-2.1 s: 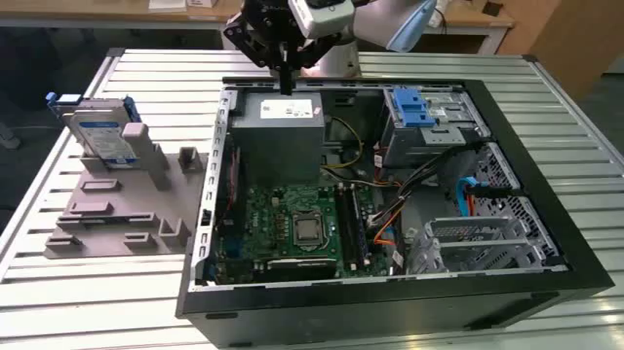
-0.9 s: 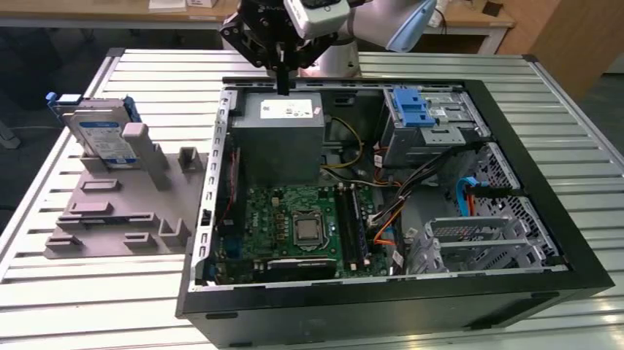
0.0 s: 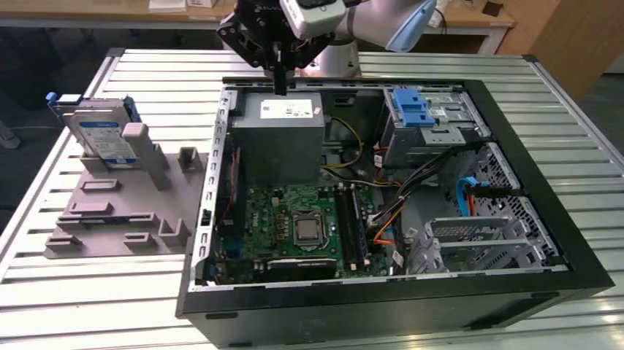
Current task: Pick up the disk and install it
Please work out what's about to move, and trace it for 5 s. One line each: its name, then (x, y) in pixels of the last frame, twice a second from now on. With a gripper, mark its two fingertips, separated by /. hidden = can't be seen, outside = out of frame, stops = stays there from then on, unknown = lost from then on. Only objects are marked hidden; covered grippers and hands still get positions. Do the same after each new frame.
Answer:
gripper: (284, 92)/(284, 92) (283, 92)/(283, 92) (281, 92)/(281, 92) (280, 92)/(279, 92) (278, 92)/(278, 92) (276, 92)/(275, 92) (273, 92)/(273, 92) (272, 92)/(271, 92) stops

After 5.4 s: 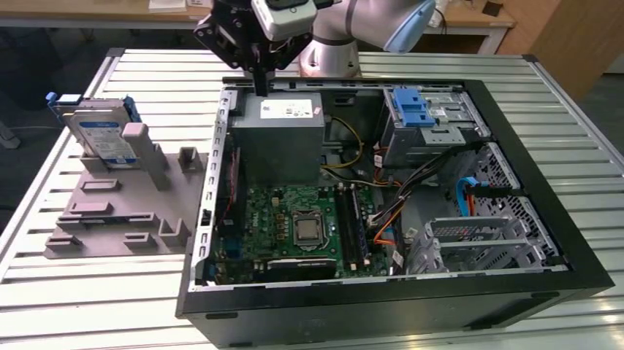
gripper: (266, 93)/(265, 93) (264, 93)/(264, 93) (262, 93)/(262, 93) (260, 93)/(260, 93) (258, 93)/(258, 93) (255, 94)/(255, 94) (253, 94)/(252, 94) (250, 94)/(249, 94) (247, 94)/(247, 94) stops

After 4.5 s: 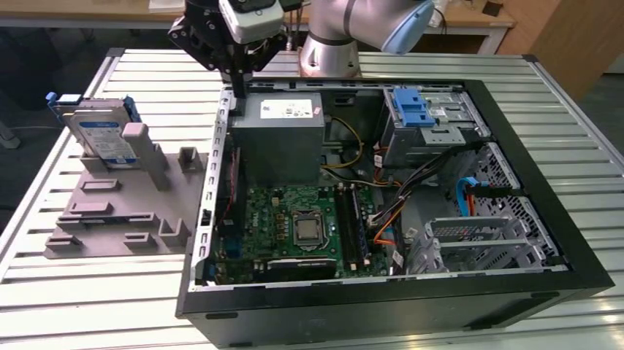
gripper: (245, 95)/(245, 94) (243, 95)/(242, 95) (240, 95)/(240, 95) (238, 95)/(237, 95) (235, 95)/(235, 95) (233, 95)/(233, 95) (231, 96)/(231, 96) (229, 96)/(228, 96) (226, 96)/(226, 96) stops

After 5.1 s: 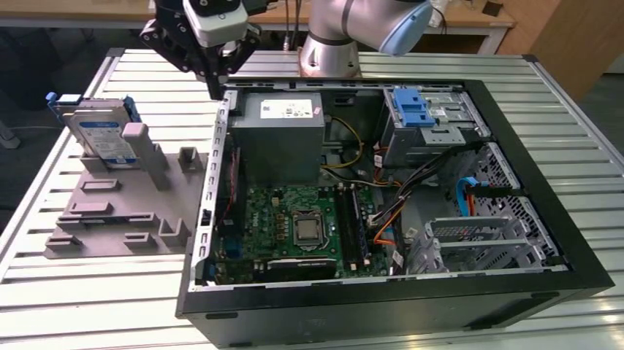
gripper: (222, 96)/(222, 96) (220, 97)/(220, 97) (218, 97)/(218, 97) (216, 97)/(216, 97) (214, 97)/(214, 97) (211, 97)/(211, 97) (208, 98)/(208, 97) (203, 98)/(203, 98) (197, 97)/(197, 97) (192, 97)/(191, 97) (187, 96)/(186, 96)

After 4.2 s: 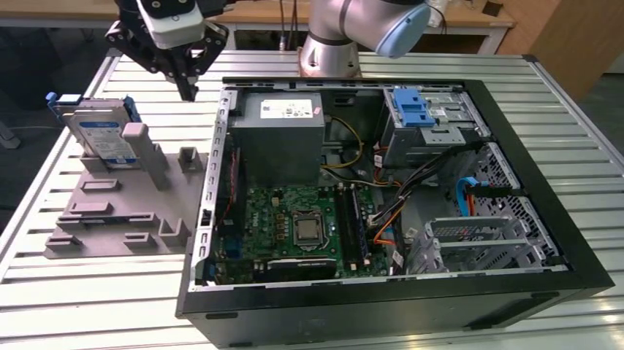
gripper: (195, 97)/(195, 97) (190, 97)/(189, 97) (185, 96)/(185, 96) (182, 96)/(181, 96) (179, 96)/(178, 96) (176, 96)/(175, 96) (173, 96)/(173, 96) (171, 96)/(171, 96) (170, 97)/(170, 97) (165, 98)/(165, 98) (164, 99)/(164, 99)

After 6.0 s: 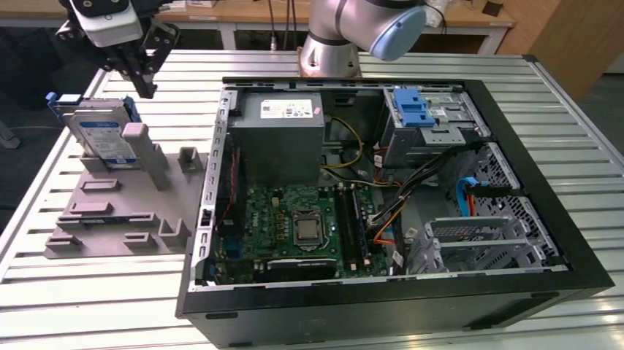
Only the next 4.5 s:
gripper: (152, 95)/(152, 95) (140, 90)/(140, 90) (128, 87)/(127, 87) (114, 85)/(114, 85) (99, 84)/(98, 84) (87, 87)/(87, 87) (75, 88)/(74, 88) (64, 86)/(64, 86) stops

